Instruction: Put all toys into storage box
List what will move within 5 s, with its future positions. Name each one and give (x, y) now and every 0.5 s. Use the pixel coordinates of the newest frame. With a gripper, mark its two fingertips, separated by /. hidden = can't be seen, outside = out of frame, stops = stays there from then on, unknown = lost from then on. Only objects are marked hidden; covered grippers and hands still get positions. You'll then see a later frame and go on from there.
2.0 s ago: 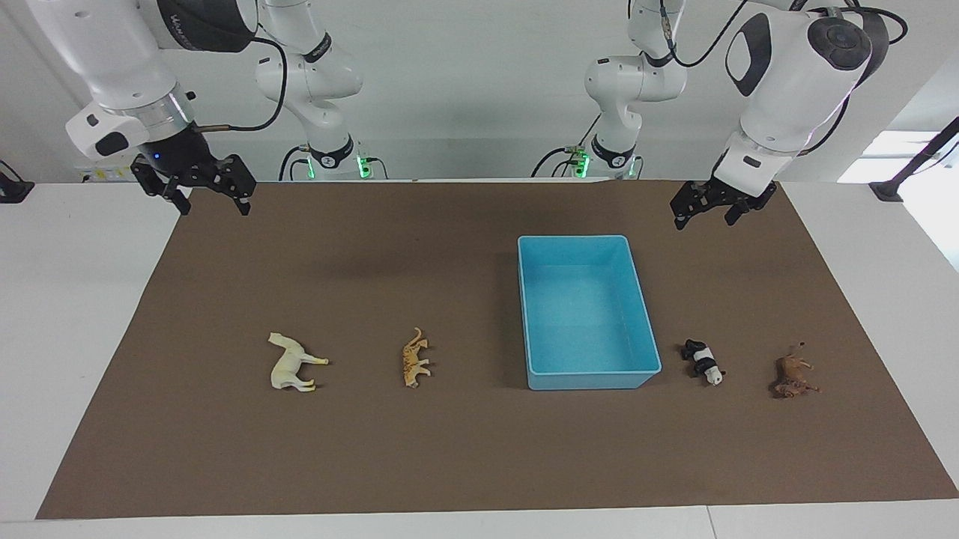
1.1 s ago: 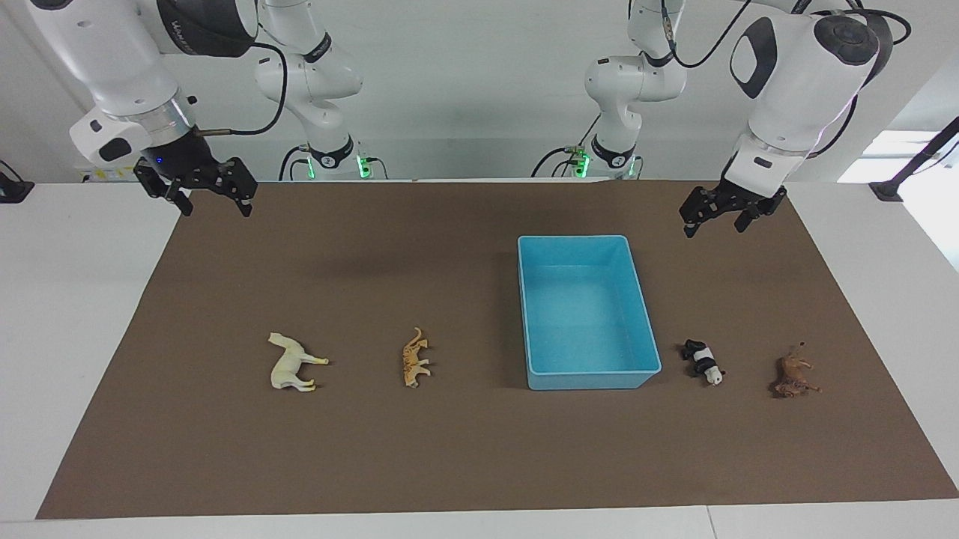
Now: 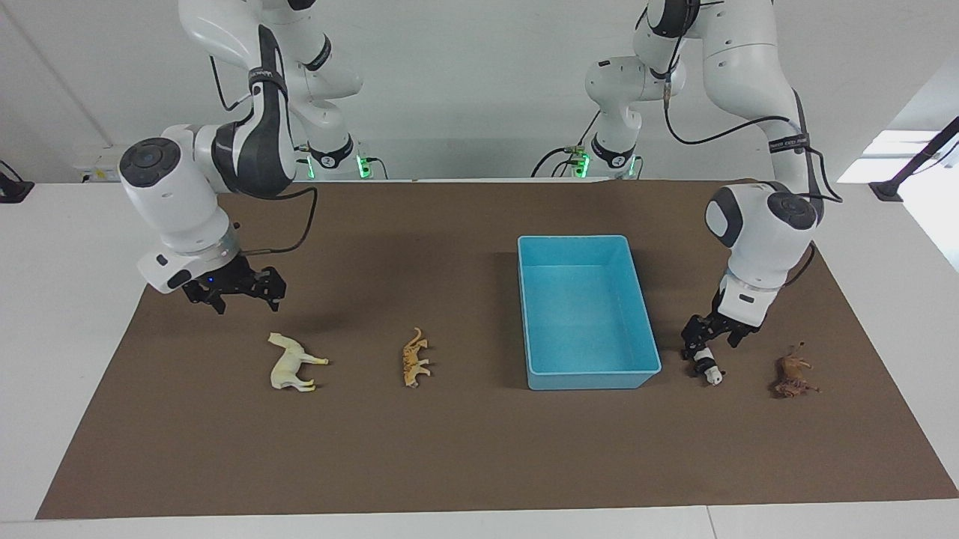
cream toy horse: (292, 364) (292, 364) (292, 364) (292, 364) (292, 365) (292, 358) (296, 330) (435, 286) (542, 289) (564, 317) (562, 322)
black and white toy panda: (703, 362) (703, 362) (703, 362) (709, 360) (699, 345) (623, 318) (547, 313) (536, 315) stops
robot's left gripper: (694, 353)/(731, 345) (681, 357)/(718, 349) (678, 357)/(711, 350) (686, 359)/(706, 354) (703, 335)/(724, 329) (574, 310)/(595, 300) (605, 311)/(634, 290) (725, 326)/(732, 295) (795, 353)/(773, 319) (816, 381)/(779, 350) (818, 400)/(780, 369)
robot's right gripper: (224, 311)/(273, 309) (244, 344)/(291, 344) (257, 361)/(303, 361) (261, 370)/(306, 370) (270, 372)/(302, 372) (277, 374)/(297, 374) (278, 342)/(300, 341) (417, 287)/(440, 285) (540, 301)/(560, 298) (552, 306)/(581, 304) (491, 293)/(541, 300)

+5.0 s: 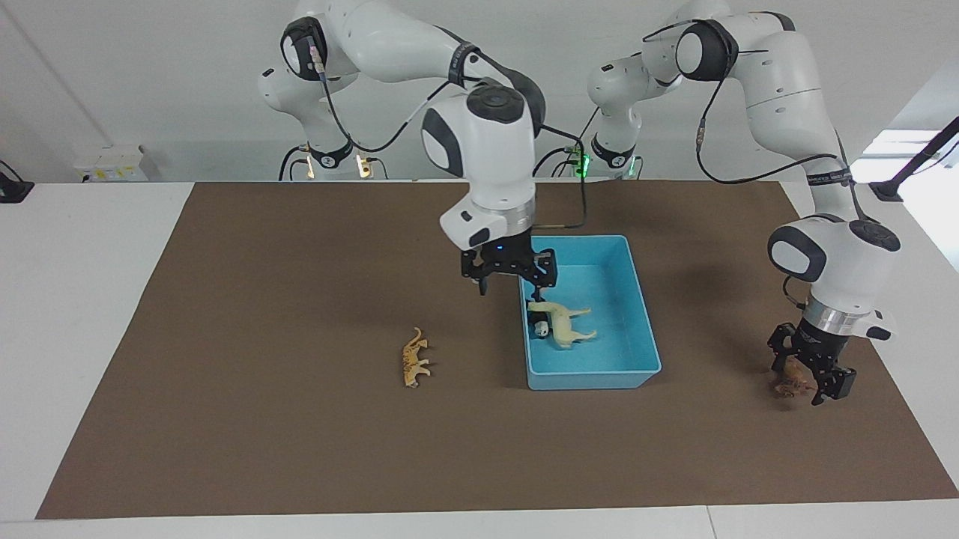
orange toy tiger: (415, 359) (415, 359) (415, 359) (415, 359) (411, 361) (422, 339) (481, 291) (568, 256) (573, 268) stops
brown toy lion: (793, 376) (793, 376) (794, 379) (778, 347) (626, 296) (597, 314) (586, 323) stops
robot's left gripper: (818, 400)/(780, 369) (813, 406)/(777, 377) (801, 402)/(784, 387) (783, 372)/(769, 354) (621, 312)/(619, 293) (594, 320)/(589, 296) (682, 298)/(676, 263) (695, 251)/(729, 230) (693, 231)/(738, 223) (686, 218)/(733, 211) (689, 215)/(737, 213)
robot's right gripper: (491, 293)/(541, 300) (398, 337)/(446, 345) (388, 359)/(431, 367) (391, 364)/(432, 371) (405, 371)/(421, 374) (416, 354)/(422, 355) (471, 293)/(477, 294) (577, 279)/(583, 278) (555, 284)/(594, 285) (422, 283)/(477, 284) (229, 289)/(289, 281)

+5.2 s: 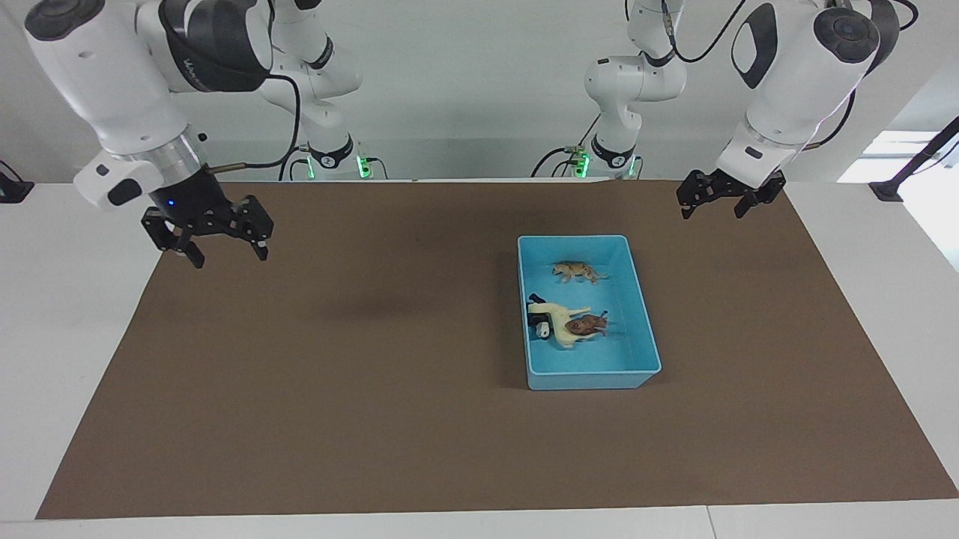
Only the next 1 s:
robot's right gripper: (202, 263)/(261, 256) (174, 219)/(228, 216) (164, 205)/(222, 207)

